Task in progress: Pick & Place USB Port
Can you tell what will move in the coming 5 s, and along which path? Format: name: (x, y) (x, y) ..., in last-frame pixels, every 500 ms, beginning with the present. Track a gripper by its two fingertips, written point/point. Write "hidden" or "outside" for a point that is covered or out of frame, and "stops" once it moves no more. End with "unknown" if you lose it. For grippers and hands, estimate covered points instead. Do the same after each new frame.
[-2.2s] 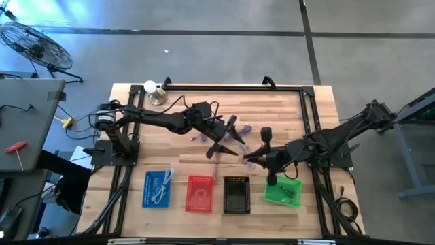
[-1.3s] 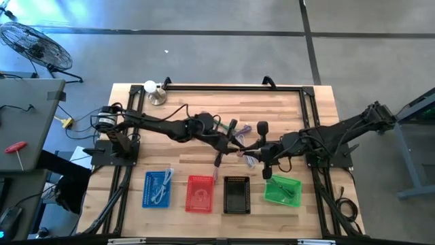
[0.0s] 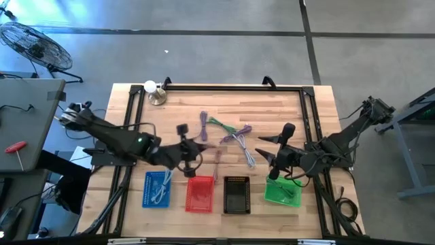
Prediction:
red coiled USB cable: (205, 147) (198, 168) (198, 180) (201, 187) (203, 190) stops
robot's left gripper: (207, 147)/(208, 148) (202, 169)/(203, 169) (204, 181)/(204, 182) (205, 187)/(206, 187) (203, 189)/(206, 192) (204, 176)/(209, 181) (206, 134)/(211, 140) (182, 114)/(189, 116) (194, 121)/(200, 122) (200, 128)/(206, 130) (202, 127)/(202, 127)
robot's right gripper: (256, 149)/(259, 138) (255, 148)/(258, 139) (253, 155)/(254, 146) (253, 156)/(254, 147) (254, 157)/(254, 148) (254, 157)/(254, 149) (254, 157)/(254, 149) (255, 157)/(255, 149) (255, 161)/(255, 153) (256, 164)/(255, 156) (256, 165)/(255, 157)

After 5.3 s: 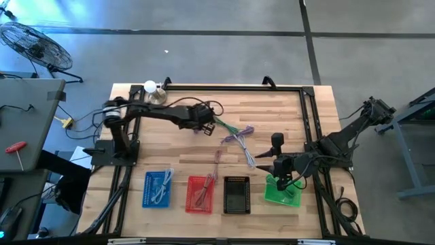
purple coiled USB cable: (203, 126) (221, 139) (239, 152) (250, 160) (250, 160) (250, 161) (254, 160) (261, 157) (263, 156) (245, 167) (240, 187)
robot's left gripper: (199, 122)/(200, 122) (218, 122)/(218, 123) (242, 159)/(242, 160) (246, 163)/(246, 163) (246, 163)/(246, 164) (246, 163)/(246, 163) (246, 163)/(246, 164) (244, 152)/(246, 164) (232, 137)/(238, 150) (219, 134)/(225, 144) (209, 129)/(213, 136)
robot's right gripper: (256, 166)/(255, 158) (252, 167)/(251, 158) (252, 175)/(249, 166) (252, 174)/(250, 165) (250, 170)/(248, 160) (244, 170)/(242, 162) (242, 167)/(241, 166) (246, 162)/(246, 161) (255, 157)/(255, 156) (239, 171)/(239, 171) (233, 189)/(233, 188)

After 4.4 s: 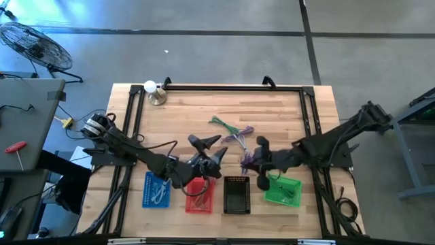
purple coiled USB cable: (247, 163) (240, 186) (238, 191) (236, 192) stops
robot's left gripper: (222, 135)/(228, 146) (210, 128)/(214, 136) stops
robot's right gripper: (241, 166)/(241, 165) (235, 187)/(235, 186) (233, 194)/(233, 194) (231, 200)/(233, 196) (232, 204)/(233, 199) (237, 191)/(237, 185) (245, 156)/(245, 152) (251, 152)/(252, 147) (251, 155)/(252, 150) (247, 157)/(249, 151) (247, 155)/(248, 150)

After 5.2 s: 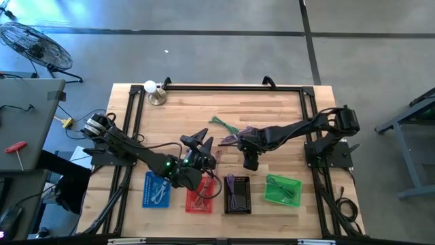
white coiled USB cable: (245, 150) (245, 150) (245, 150) (245, 150) (247, 150) (251, 151) (250, 156) (248, 158) (246, 156) (242, 154) (236, 152)
robot's left gripper: (208, 129)/(213, 136) (208, 129)/(213, 136) (208, 129)/(213, 136) (208, 129)/(213, 136) (207, 129)/(213, 137) (220, 128)/(226, 139) (246, 144)/(246, 158) (249, 146)/(248, 160) (250, 148)/(248, 162) (249, 155)/(249, 157) (242, 151)/(242, 151)
robot's right gripper: (247, 156)/(248, 151) (247, 154)/(248, 149) (248, 153)/(248, 150) (249, 150)/(249, 150) (252, 147)/(252, 147) (258, 146)/(258, 146) (257, 155)/(257, 155) (255, 158)/(255, 158) (255, 158)/(255, 158) (255, 158)/(255, 158) (257, 165)/(256, 159)

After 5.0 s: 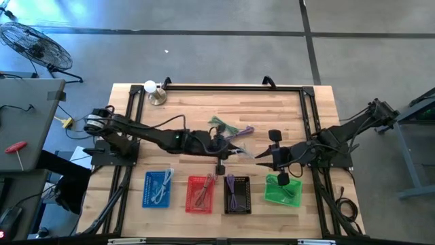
white coiled USB cable: (239, 152) (195, 160) (167, 171) (161, 181) (162, 185) stops
robot's left gripper: (244, 152)/(244, 152) (195, 153)/(195, 153) (171, 171)/(171, 171) (155, 183)/(155, 183) (152, 187)/(152, 187) (154, 188)/(154, 188) (156, 187)/(156, 188) (157, 186)/(159, 188) (161, 167)/(167, 175) (183, 128)/(188, 137) (212, 109)/(213, 118)
robot's right gripper: (256, 164)/(255, 159) (261, 153)/(260, 146) (256, 151)/(256, 144) (253, 147)/(254, 140) (252, 148)/(252, 142) (252, 151)/(252, 144) (253, 153)/(252, 147) stops

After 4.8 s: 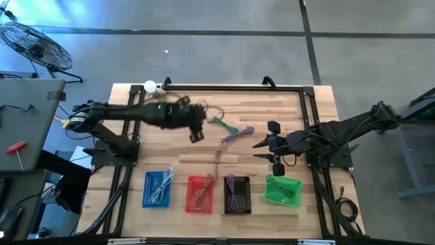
green coiled USB cable: (224, 125) (224, 125) (224, 125) (224, 125) (226, 126) (225, 122) (228, 108) (245, 131) (260, 176) (266, 170) (273, 157)
robot's left gripper: (199, 114)/(202, 123) (218, 108)/(218, 117) (224, 114)/(224, 122) (221, 120)/(221, 128) (220, 122)/(220, 126) (218, 121)/(218, 121) (220, 105)/(220, 106) (236, 126)/(236, 126) (255, 170)/(254, 171) (259, 163)/(259, 164) (257, 157)/(255, 166)
robot's right gripper: (253, 155)/(253, 148) (255, 155)/(254, 148) (255, 154)/(254, 148) (256, 155)/(255, 148) (256, 155)/(255, 148) (254, 155)/(254, 148) (252, 157)/(251, 150) (266, 171)/(265, 167) (262, 174)/(258, 160) (260, 177)/(256, 166) (256, 166)/(256, 165)

